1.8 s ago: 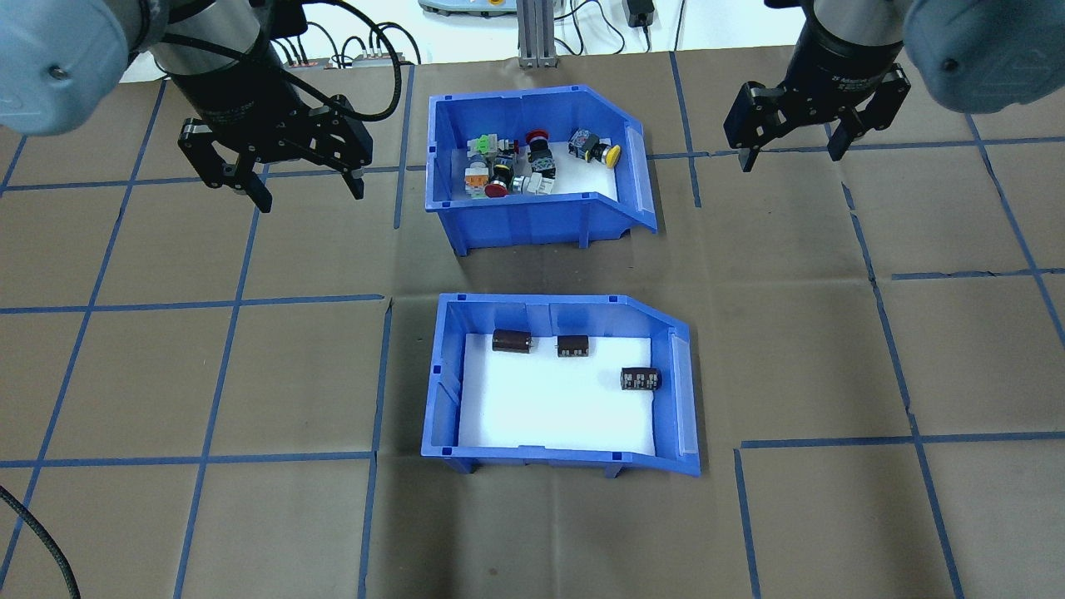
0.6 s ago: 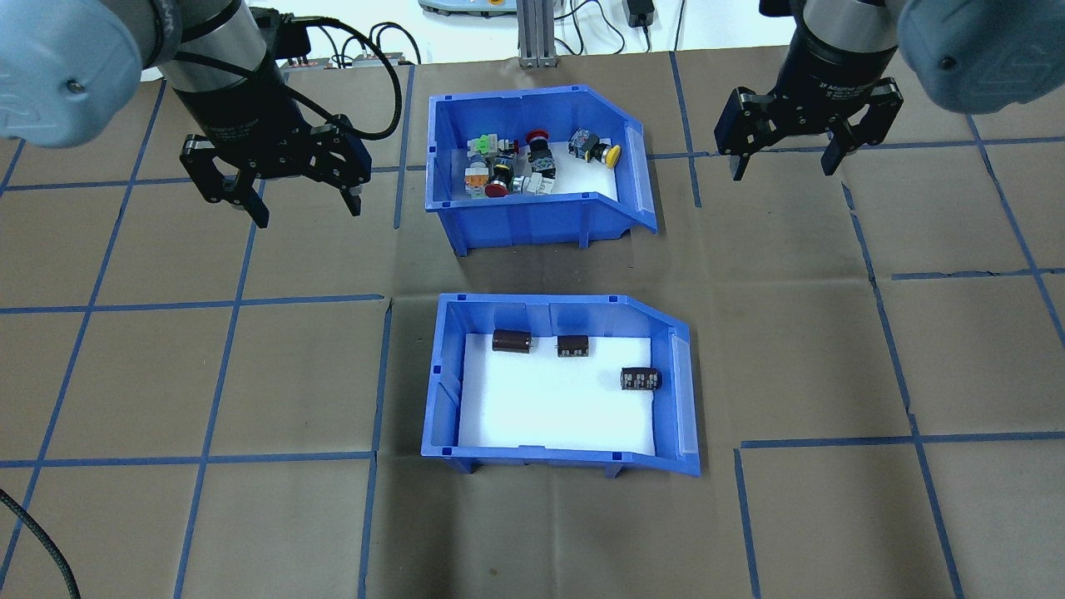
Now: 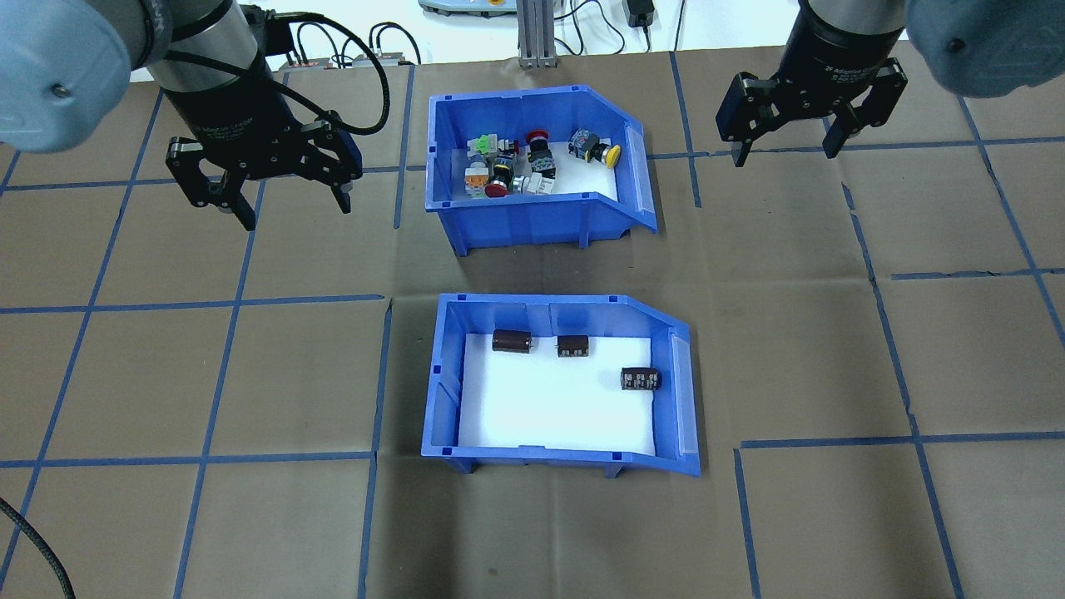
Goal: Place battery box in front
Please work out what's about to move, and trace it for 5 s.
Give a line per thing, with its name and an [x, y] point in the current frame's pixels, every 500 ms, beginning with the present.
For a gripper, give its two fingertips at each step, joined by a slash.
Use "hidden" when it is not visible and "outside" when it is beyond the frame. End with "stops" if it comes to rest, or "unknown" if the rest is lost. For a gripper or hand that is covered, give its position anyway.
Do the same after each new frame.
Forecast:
blue bin with colorful push buttons: [539, 168] [539, 168] [539, 168] [539, 168] [539, 168] [539, 168] [539, 168] [539, 168] [539, 168] [544, 170] [558, 152]
robot's left gripper: [256, 223]/[344, 208] [263, 267]/[349, 233] [304, 373]/[369, 307] [409, 440]/[443, 361] [465, 488]/[477, 407] [502, 492]/[502, 413] [512, 483]/[511, 417] [515, 480]/[514, 422] [519, 484]/[518, 427] [539, 464]/[539, 458] [565, 467]/[565, 467]
robot's right gripper: [740, 160]/[825, 152] [719, 130]/[795, 111] [650, 118]/[715, 89] [590, 153]/[636, 109] [546, 179]/[570, 127] [517, 192]/[529, 138] [507, 216]/[515, 164] [504, 237]/[509, 199] [512, 226]/[513, 217] [519, 212]/[519, 209] [530, 193]/[530, 191]

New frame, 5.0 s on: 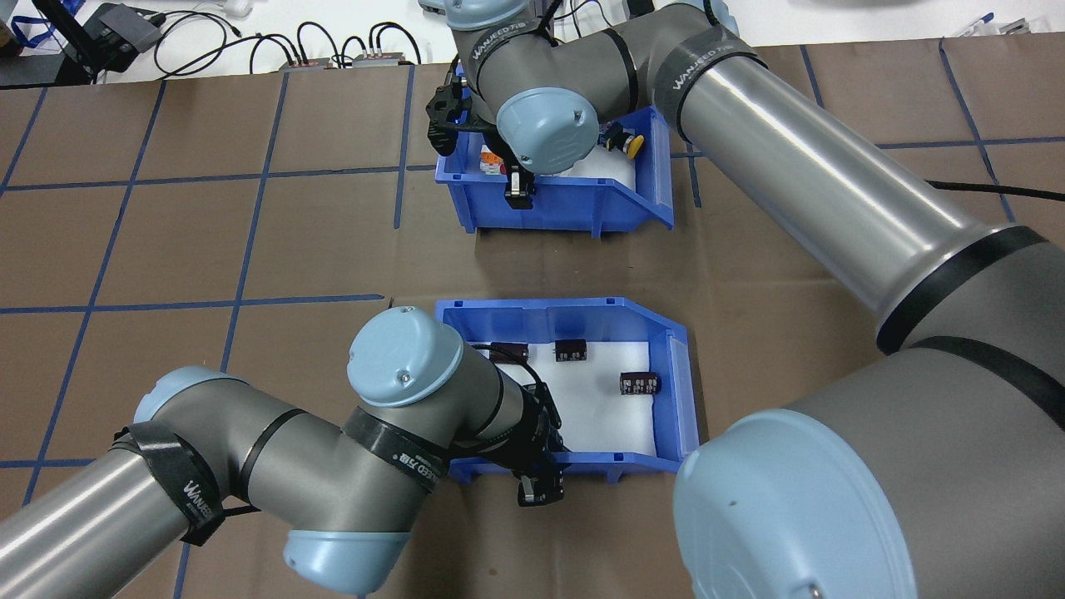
blue bin with black batteries: [559, 388] [543, 378] [501, 329] [457, 274] [448, 249] [444, 202] [518, 165] [543, 162] [548, 170] stops
blue bin with colorful push buttons: [556, 153] [594, 123] [642, 102] [696, 84] [790, 88] [856, 134] [864, 184] [864, 194] [866, 194] [866, 201] [864, 226]
robot's left gripper: [565, 467]/[565, 467] [552, 455]/[552, 455] [497, 415]/[497, 415] [463, 348]/[463, 348] [455, 318]/[455, 318] [453, 265]/[453, 265] [518, 220]/[518, 220] [550, 220]/[550, 216] [549, 242]/[552, 187] [547, 232]/[546, 174] [472, 221]/[498, 155]
robot's right gripper: [529, 194]/[529, 192] [566, 165]/[567, 164] [617, 136]/[617, 135] [673, 118]/[673, 117] [785, 123]/[784, 122] [865, 180]/[865, 178] [880, 238]/[879, 236] [879, 245]/[878, 243] [881, 245]/[880, 243] [882, 249]/[881, 246] [878, 275]/[877, 272]

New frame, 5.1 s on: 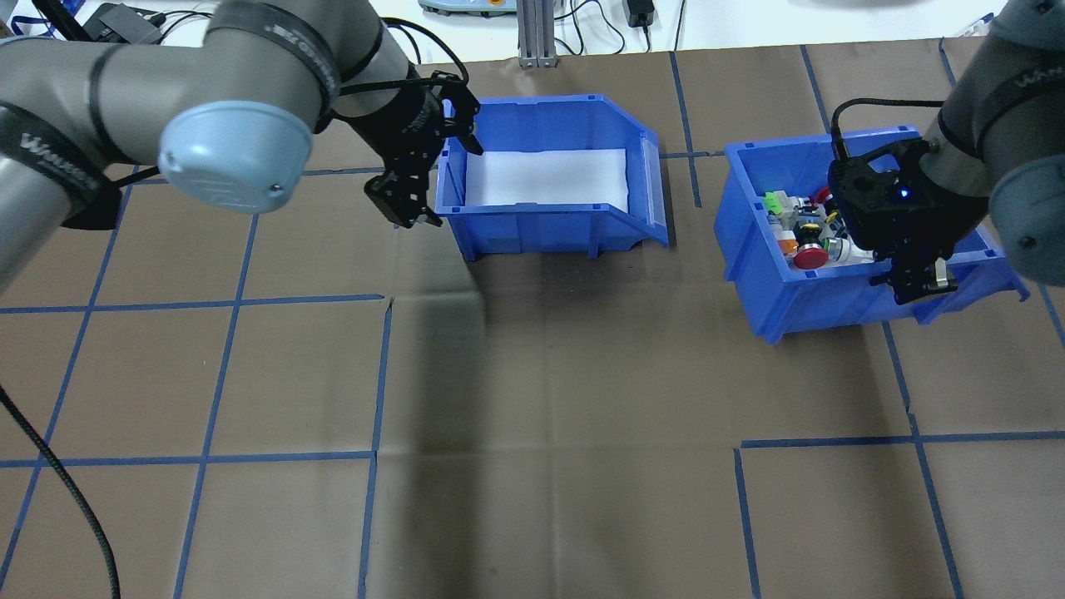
blue bin with colorful push buttons: [864, 233] [848, 266] [803, 300] [742, 330] [683, 353] [624, 368] [612, 371] [607, 378] stops
robot's left gripper: [437, 222]/[475, 158] [296, 218]/[373, 182] [206, 206]/[293, 210] [202, 215]/[289, 221] [220, 217]/[305, 221] stops
robot's right gripper: [877, 287]/[875, 284] [858, 323]/[857, 320] [800, 362]/[799, 359] [729, 402]/[728, 399] [665, 429]/[665, 425] [604, 444]/[603, 440] [587, 469]/[587, 420] [582, 483]/[582, 406] [576, 448]/[578, 369] [614, 379]/[628, 298] [687, 287]/[729, 216]

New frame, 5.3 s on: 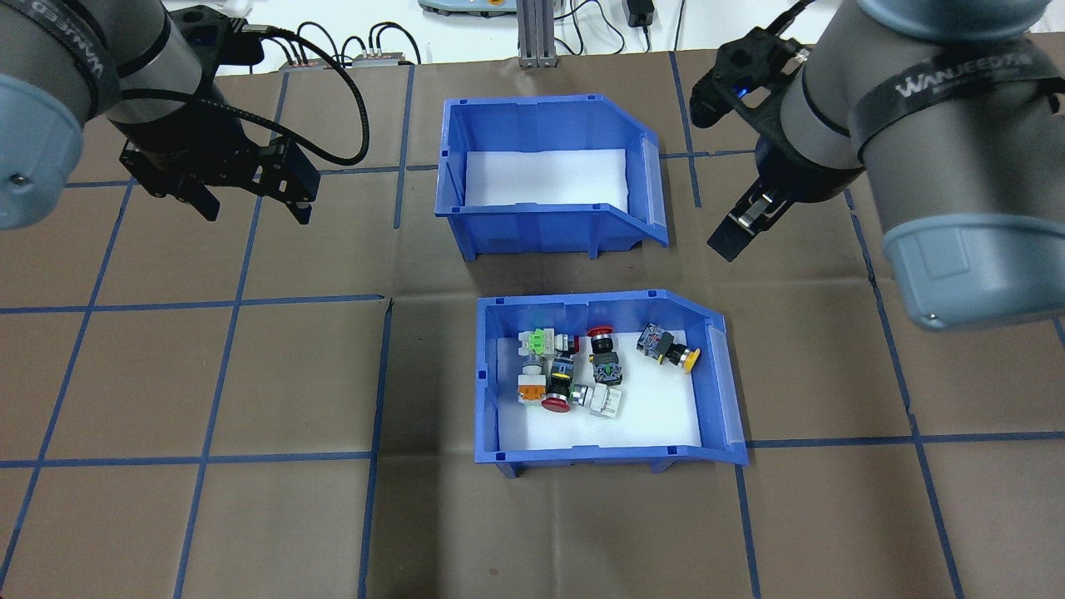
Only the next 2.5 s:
robot's right gripper: [725, 247]/[784, 187] [737, 216]/[821, 192] [737, 207]/[827, 202] [736, 211]/[827, 211] stops

